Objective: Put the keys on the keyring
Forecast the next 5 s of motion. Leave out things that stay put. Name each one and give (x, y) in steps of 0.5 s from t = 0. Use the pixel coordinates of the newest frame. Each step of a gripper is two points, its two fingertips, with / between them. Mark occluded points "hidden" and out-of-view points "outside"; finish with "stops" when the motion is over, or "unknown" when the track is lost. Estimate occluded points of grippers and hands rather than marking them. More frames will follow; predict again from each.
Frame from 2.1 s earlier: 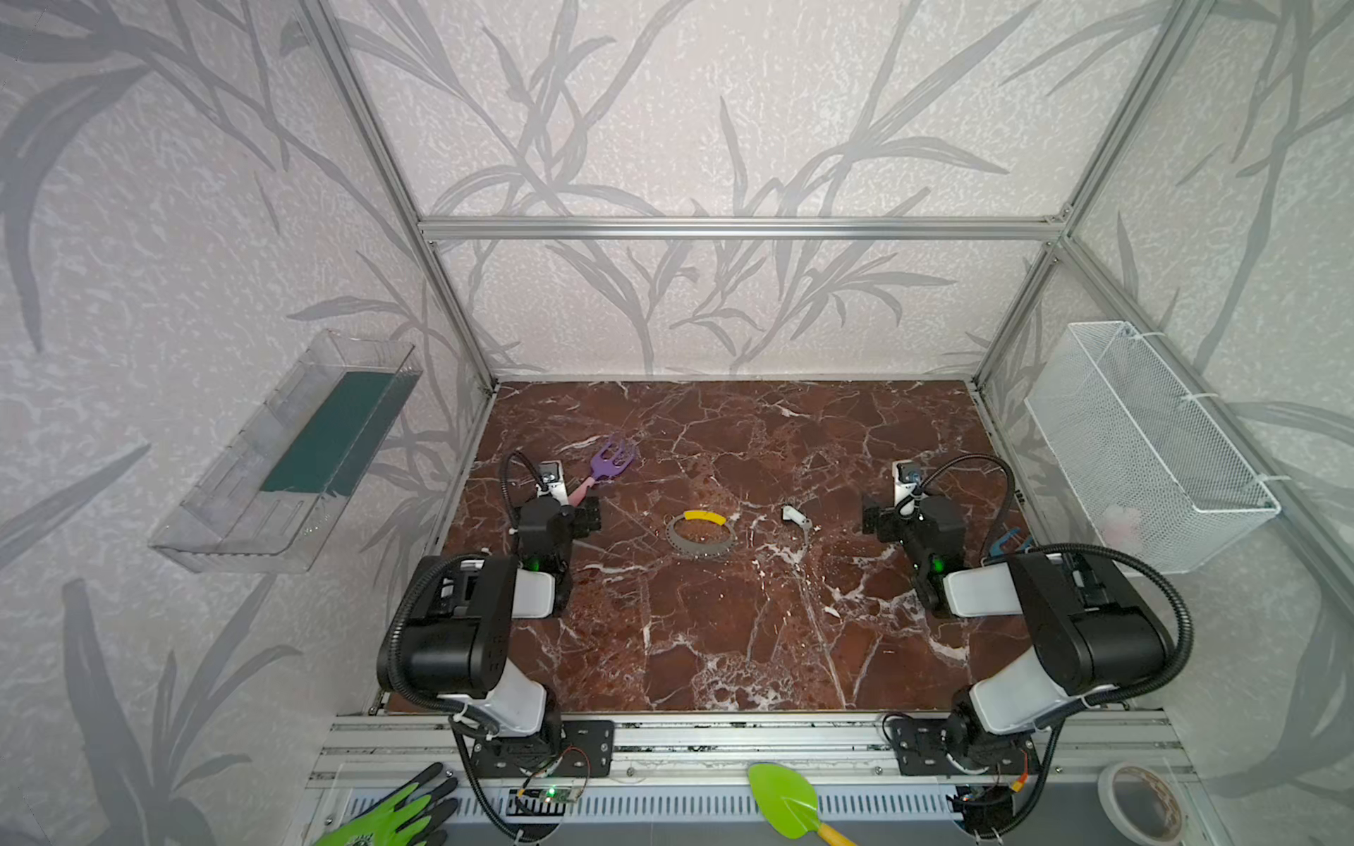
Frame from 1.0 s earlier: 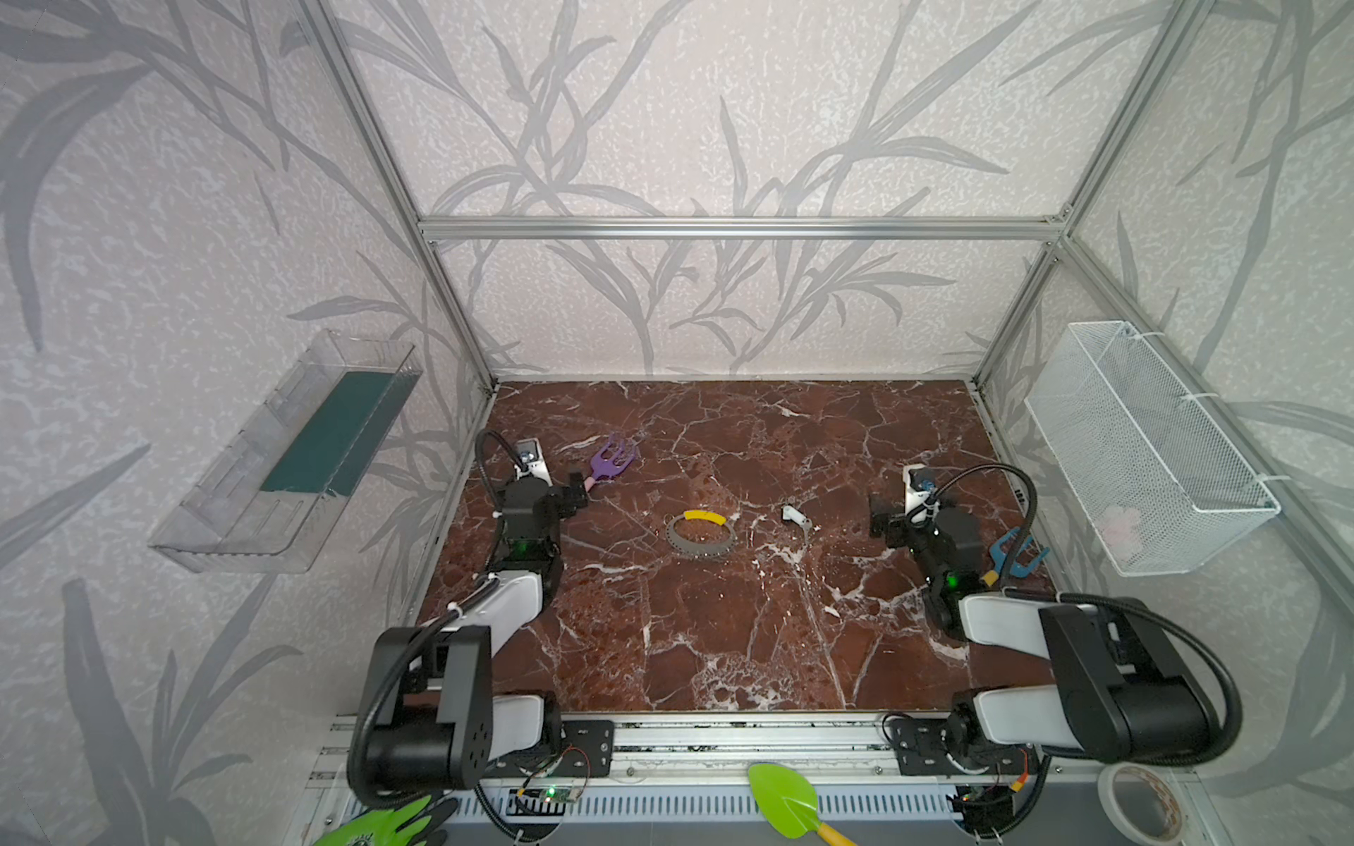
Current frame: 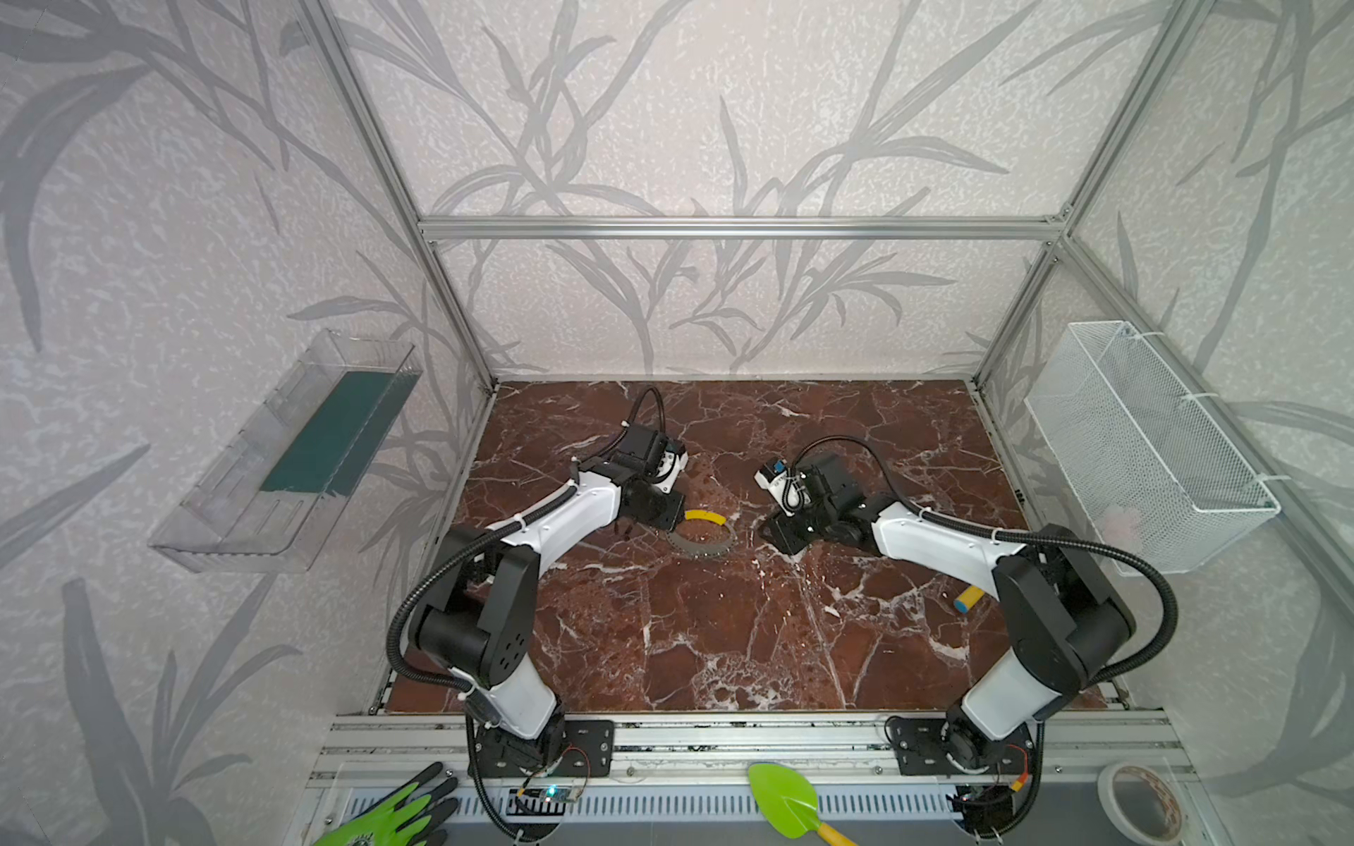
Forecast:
metal keyring with yellow grip: (702, 533) (702, 533) (702, 533) (702, 533) (703, 535) (713, 535) (726, 528) (726, 522) (724, 529) (744, 513) (745, 507)
left gripper: (664, 531)/(675, 520) (664, 532)/(674, 522) (663, 534)/(673, 523) (662, 535)/(673, 525) (661, 535)/(671, 525) (664, 529)/(668, 519) (681, 519)/(675, 510) (701, 515)/(698, 506) (715, 514)/(714, 507) (730, 511)/(730, 505) (737, 503)/(737, 499)
right gripper: (772, 544)/(762, 531) (759, 553)/(748, 541) (745, 563)/(734, 551) (734, 571)/(723, 558) (733, 571)/(722, 558) (728, 544)/(723, 534) (721, 503)/(723, 497) (727, 502)/(727, 495) (731, 506)/(731, 502) (744, 510)/(744, 506) (756, 515)/(756, 507)

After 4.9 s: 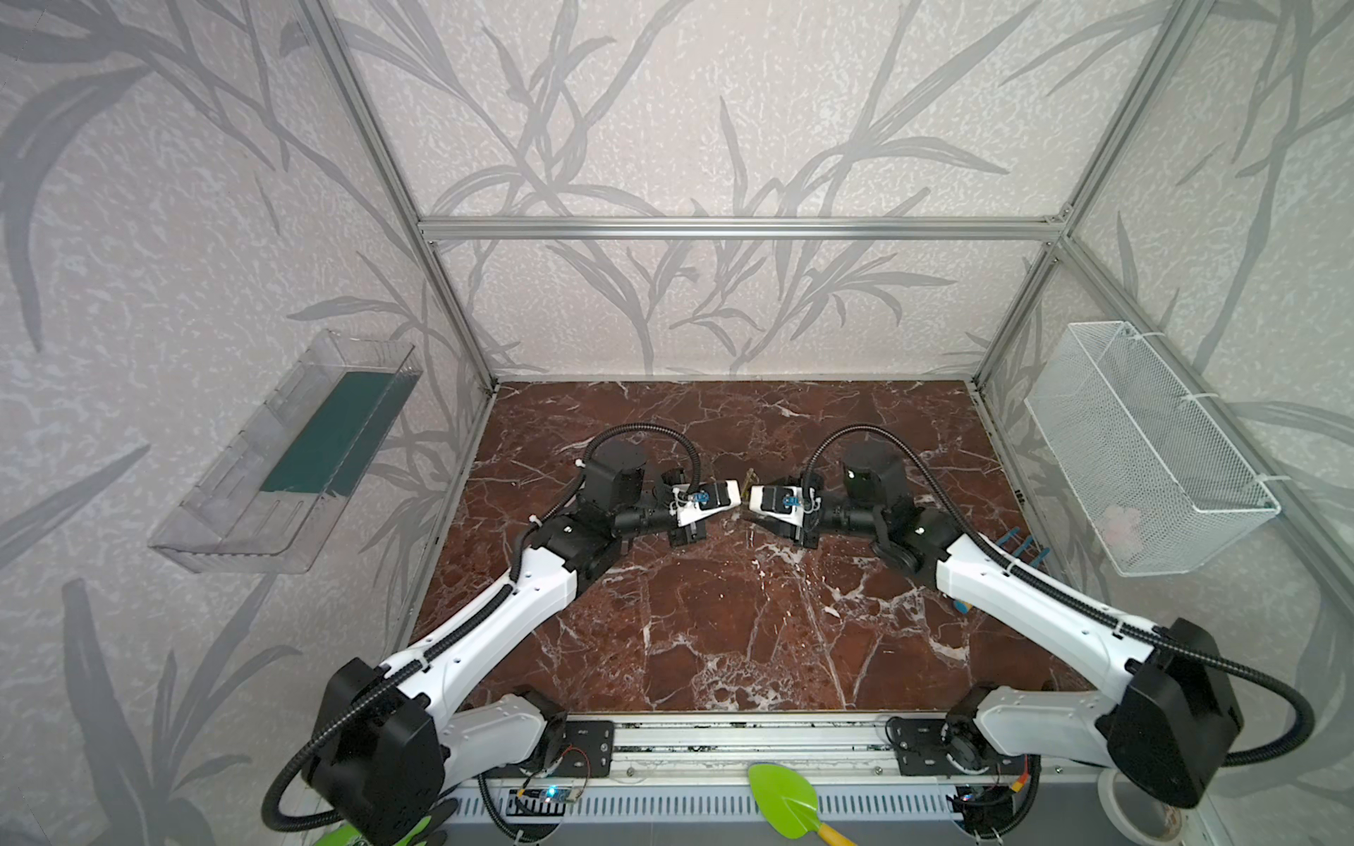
left gripper: (736, 508)/(736, 503) (738, 491)/(738, 486) (748, 480)/(748, 475) stops
right gripper: (749, 518)/(749, 512) (774, 505)/(776, 495) (758, 499)/(759, 492) (765, 496)/(769, 485) (772, 503)/(774, 492) (771, 498)/(773, 487) (770, 493)/(772, 483) (765, 488)/(767, 479) (768, 490)/(770, 480) (768, 492)/(770, 482) (751, 484)/(753, 477)

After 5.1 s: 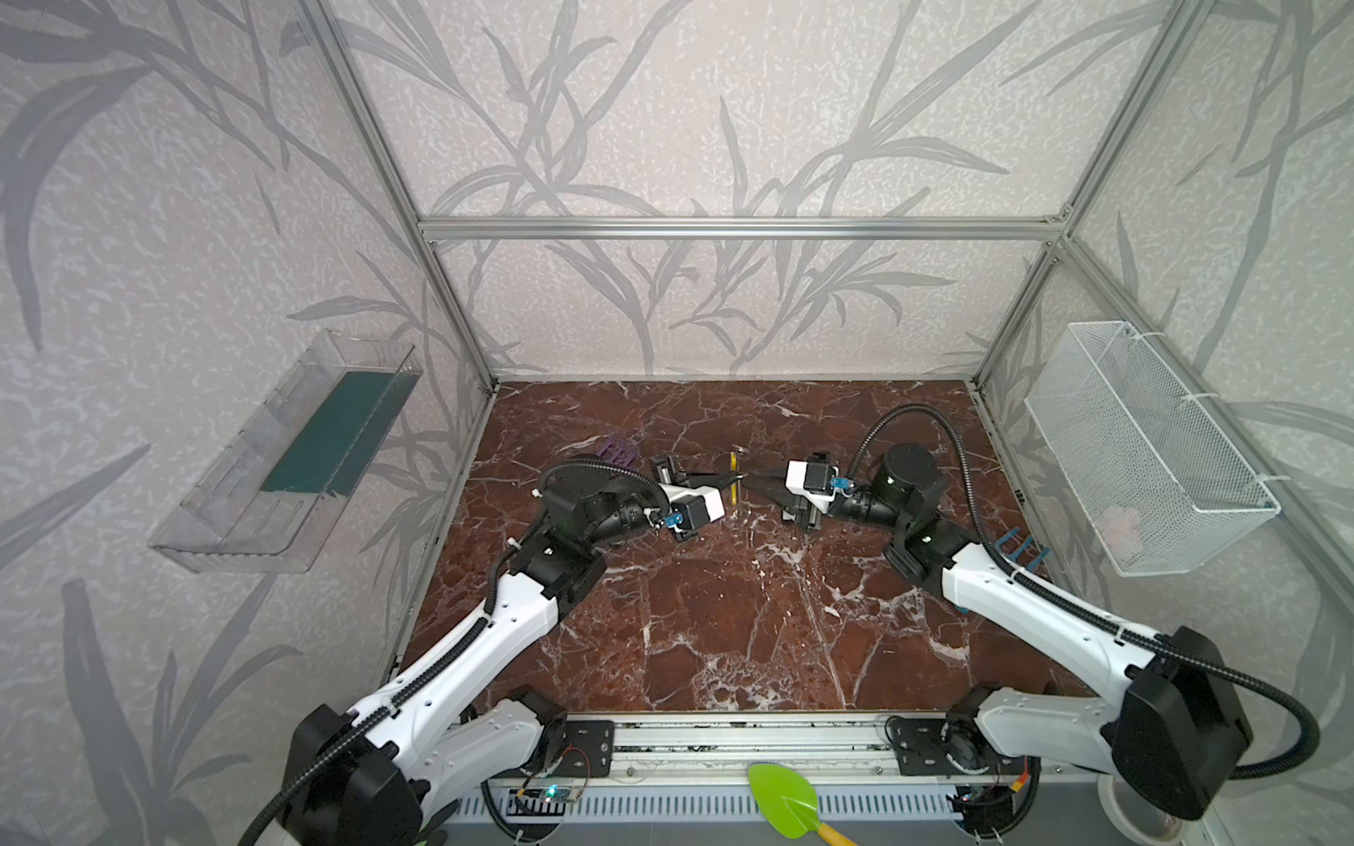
right gripper: (747, 482)/(749, 476) (743, 480)/(743, 476) (747, 483)/(747, 478) (753, 487)/(753, 481) (755, 489)/(755, 482) (755, 489)/(755, 482) (756, 488)/(756, 482) (759, 486)/(759, 480) (764, 486)/(764, 480) (770, 485)/(771, 478) (776, 485)/(778, 477)

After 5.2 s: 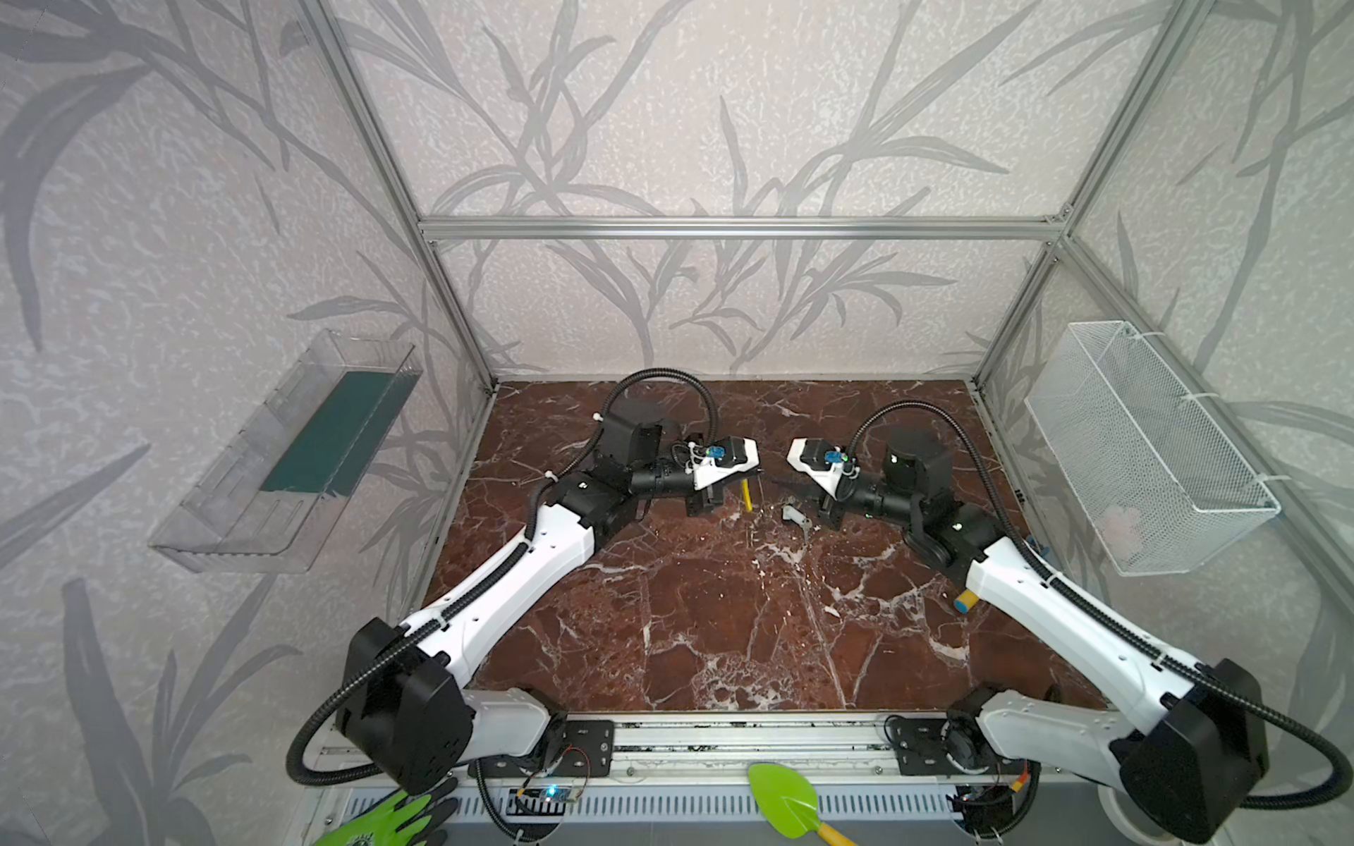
right gripper: (779, 484)/(781, 476) (774, 468)/(776, 457) (768, 455)/(770, 443) (762, 456)/(762, 448) (765, 464)/(765, 457) (769, 473)/(769, 466) (770, 477)/(770, 471) (770, 479)/(770, 473) (781, 479)/(784, 470) (782, 470)/(785, 459) (772, 460)/(774, 452)

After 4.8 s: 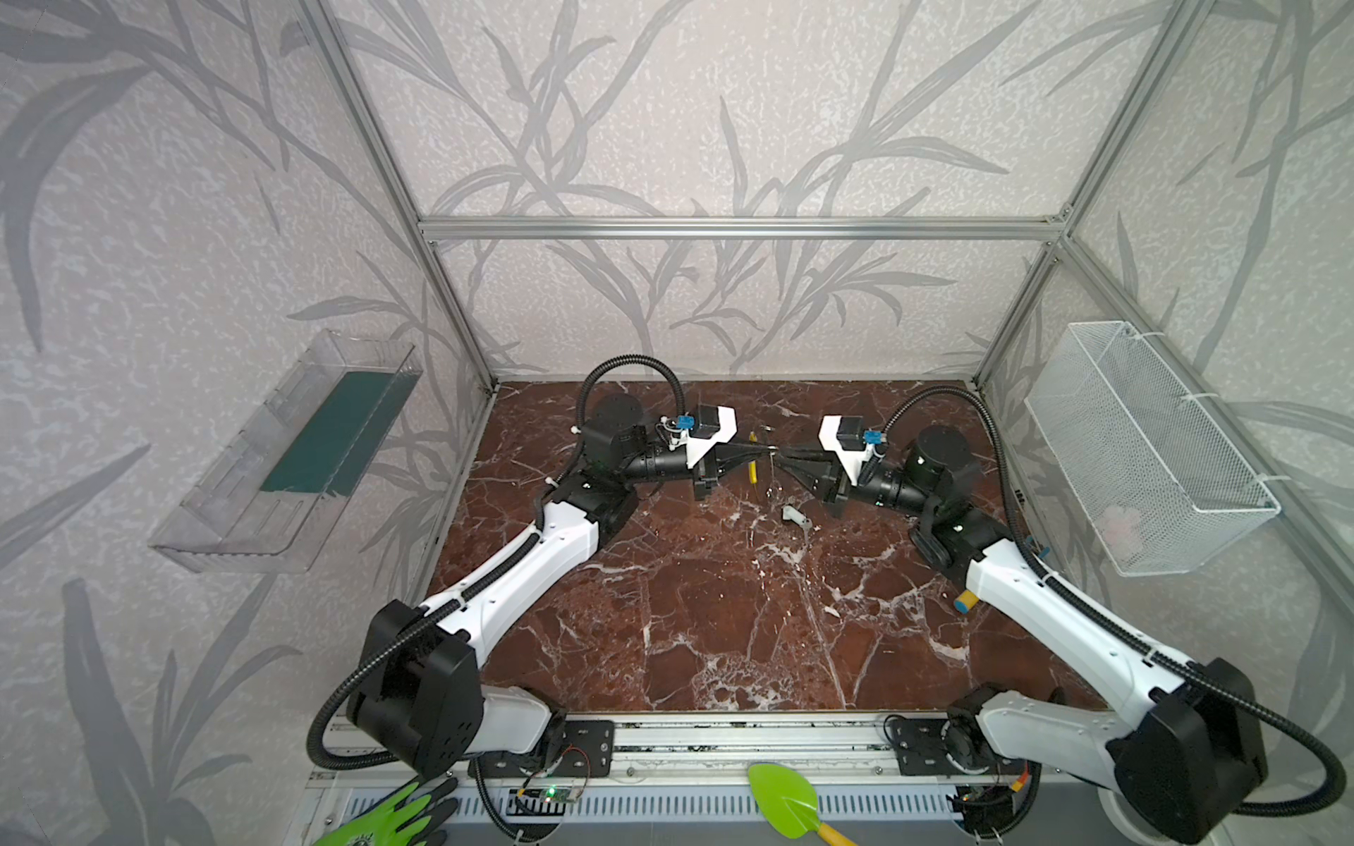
left gripper: (768, 450)/(768, 446) (770, 453)/(770, 448) (763, 462)/(763, 458) (758, 471)/(758, 466) stops
right gripper: (774, 461)/(776, 450) (770, 459)/(772, 453) (769, 470)/(771, 464) (767, 481)/(769, 475) (765, 485)/(767, 478) (763, 488)/(765, 482) (765, 487)/(767, 481) (774, 479)/(776, 472) stops

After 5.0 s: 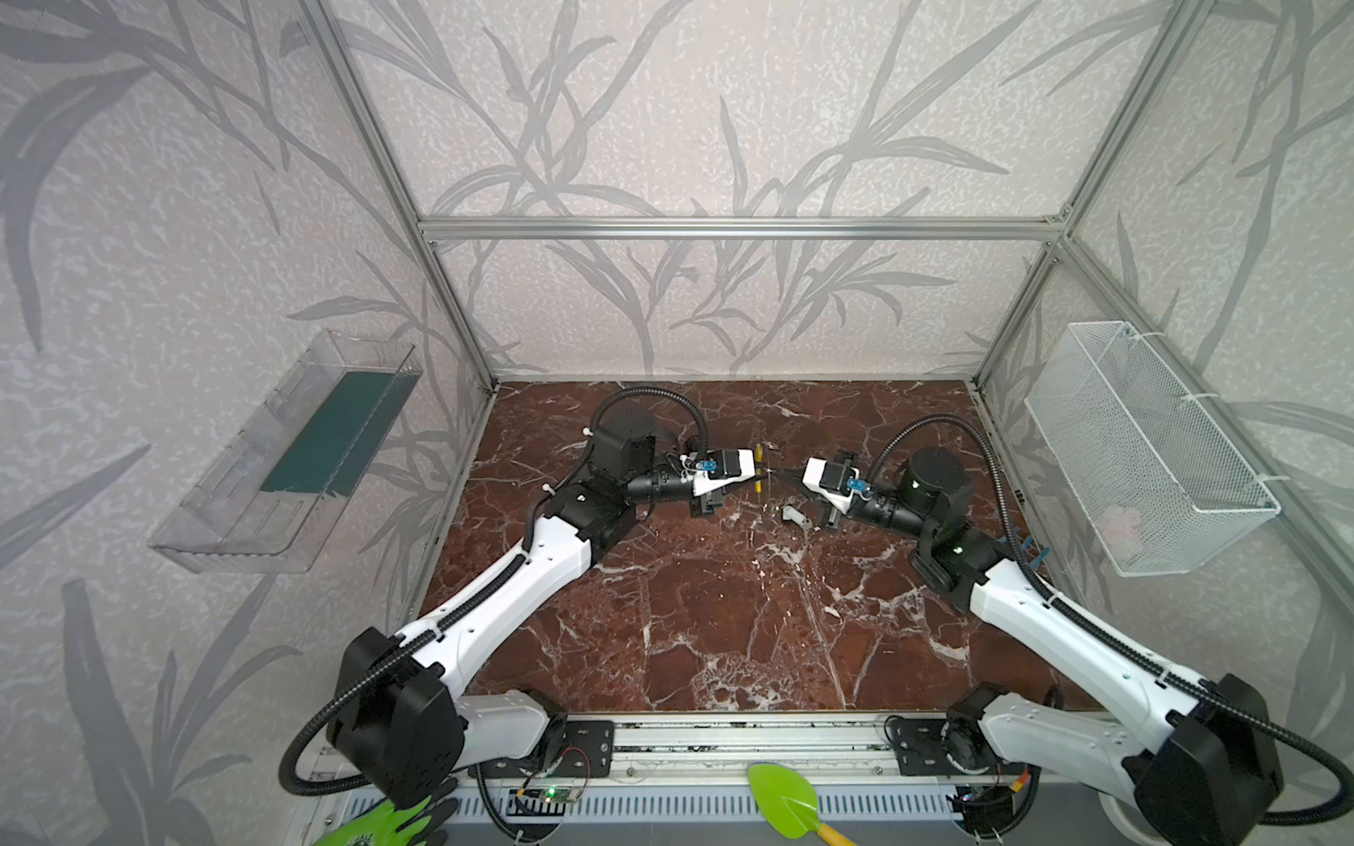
right gripper: (781, 476)/(783, 470) (774, 491)/(776, 484) (771, 491)/(773, 484) (774, 493)/(776, 487) (774, 493)/(776, 487) (773, 489)/(775, 484) (776, 497)/(779, 492) (777, 501)/(779, 497) (779, 503)/(781, 499) (780, 503)/(782, 497) (787, 503)/(793, 489)

